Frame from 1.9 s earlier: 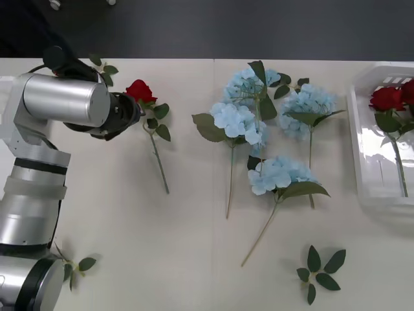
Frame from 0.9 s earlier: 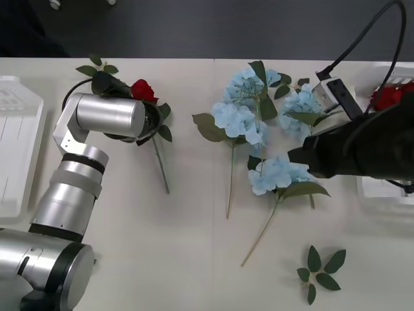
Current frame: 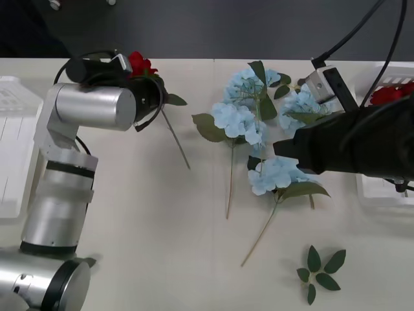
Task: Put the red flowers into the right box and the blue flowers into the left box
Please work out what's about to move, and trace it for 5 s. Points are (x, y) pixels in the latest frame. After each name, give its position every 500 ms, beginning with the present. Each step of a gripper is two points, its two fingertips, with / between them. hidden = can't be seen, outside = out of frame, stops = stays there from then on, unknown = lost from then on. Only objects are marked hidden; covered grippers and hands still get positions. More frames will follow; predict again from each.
red rose: (157, 98) (169, 90) (180, 82) (189, 89) (181, 97) (172, 95) (176, 96) (179, 97) (182, 97) (255, 78) (328, 59)
robot's left gripper: (156, 97)/(156, 98) (170, 91)/(169, 91) (182, 89)/(181, 89) (191, 112)/(191, 112) (181, 125)/(181, 124) (181, 125)/(181, 124) (181, 125)/(181, 124) (181, 125)/(181, 124) (183, 124)/(183, 118) (194, 129)/(189, 91) (176, 142)/(169, 103)
robot's right gripper: (276, 146)/(295, 137) (244, 144)/(262, 137) (210, 161)/(225, 154) (201, 179)/(214, 172) (187, 184)/(200, 175) (176, 194)/(189, 177) (172, 197)/(185, 178) (161, 189)/(169, 177) (165, 182)/(166, 182) (203, 168)/(204, 167) (292, 121)/(293, 121)

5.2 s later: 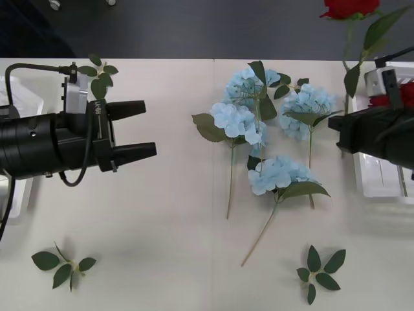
red rose: (357, 52) (393, 55) hidden hidden hidden hidden hidden hidden hidden hidden hidden
robot's left gripper: (155, 145)/(146, 108) (96, 164)/(84, 128) (63, 167)/(49, 130) (54, 167)/(38, 131) stops
robot's right gripper: (329, 121)/(330, 121) (406, 130)/(407, 130) outside outside outside (401, 143)/outside (334, 140)/(359, 137) (294, 157)/(316, 153) (288, 159)/(310, 156) (298, 158)/(320, 156) (299, 155)/(322, 153)

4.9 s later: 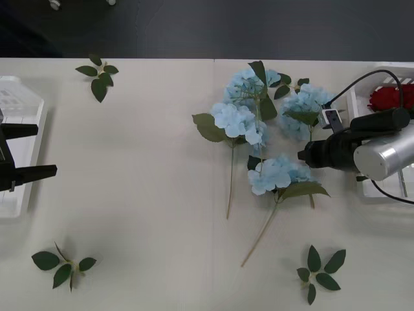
blue hydrangea: (308, 128) (308, 128) (310, 128) (307, 126) (321, 87) (318, 46) (283, 27) (195, 47) (108, 67) (73, 70) (59, 79)
robot's left gripper: (53, 167)/(37, 132) (53, 167)/(37, 132) (53, 167)/(37, 132) (53, 167)/(37, 132) (53, 167)/(37, 132) (53, 173)/(37, 138) (57, 170)/(46, 133) (65, 168)/(70, 133) (89, 176)/(98, 143) (121, 184)/(129, 154) (136, 166)/(139, 138)
robot's right gripper: (299, 155)/(321, 153) (300, 154)/(322, 151) (305, 151)/(316, 150) (311, 154)/(311, 154) (321, 116)/(321, 116) (316, 71)/(316, 71) (291, 70)/(291, 70) (193, 122)/(193, 122) (123, 121)/(123, 120) (104, 113)/(104, 113) (83, 122)/(83, 122)

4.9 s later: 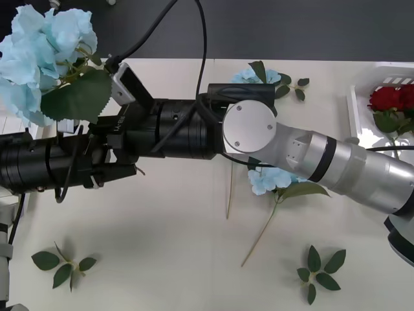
blue hydrangea: (60, 79) (55, 78) (55, 73) (52, 70) (50, 68) (6, 84) hidden hidden hidden (1, 115) (5, 126)
robot's left gripper: (134, 166)/(138, 138) (130, 163)/(133, 140) (125, 156)/(125, 155) (125, 155)/(125, 155) (122, 153)/(122, 153) (61, 156)/(61, 155) outside outside outside outside outside
robot's right gripper: (88, 123)/(88, 122) (82, 122)/(82, 122) (82, 119)/(82, 119) (77, 121)/(83, 114) (72, 129)/(101, 97) (172, 113)/(187, 87) (277, 104)/(270, 95) (254, 138)/(281, 159) (236, 231)/(276, 246) (234, 238)/(272, 260) (251, 231)/(284, 254)

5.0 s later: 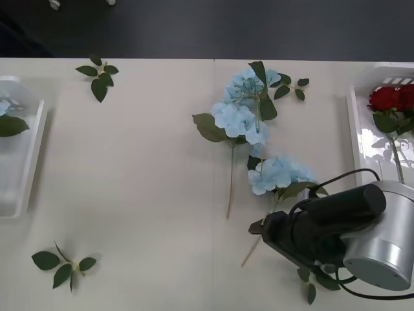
blue hydrangea: (280, 192) (280, 192) (280, 192) (280, 192) (280, 192) (280, 192) (279, 193) (282, 195) (296, 187) (303, 161) (305, 125)
robot's left gripper: outside (2, 142)/outside (9, 104)/outside (32, 120)/(15, 111) (52, 163)/(39, 130) (57, 171)/(51, 131) (80, 171)/(75, 132) (82, 171)/(77, 131) (80, 169)/(76, 129) (78, 168)/(73, 127) (79, 167)/(75, 126)
robot's right gripper: (251, 231)/(284, 254) (264, 215)/(293, 240) (258, 215)/(287, 237) (260, 222)/(289, 243) (259, 221)/(289, 242) (260, 221)/(289, 242) (266, 227)/(286, 241) (269, 229)/(283, 238) (274, 222)/(283, 228) (323, 187)/(324, 187) (315, 123)/(315, 123)

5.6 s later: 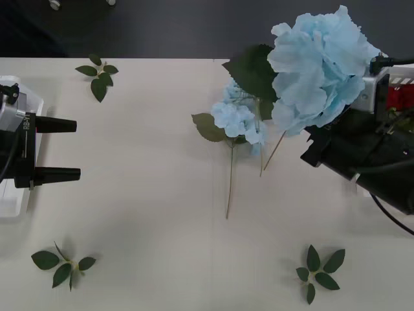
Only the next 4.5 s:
blue hydrangea: (307, 81) (225, 85) (183, 83) (143, 87) (127, 99) (120, 106) (126, 95) (89, 82) (27, 76) (1, 81)
robot's left gripper: (78, 171)/(75, 129) (82, 160)/(81, 120) (105, 164)/(107, 123) (136, 170)/(136, 132) (152, 169)/(152, 137) (152, 153)/(152, 151) (152, 152)/(152, 152) (142, 152)/(142, 152) (69, 163)/(69, 162) outside
robot's right gripper: (291, 107)/(291, 106) (217, 105)/(217, 105) (188, 110)/(188, 109) (143, 114)/(143, 114) (136, 124)/(136, 124) (136, 124)/(136, 124) (133, 128)/(138, 119) (125, 138)/(154, 93) (235, 129)/(260, 112) (274, 104)/(298, 110)

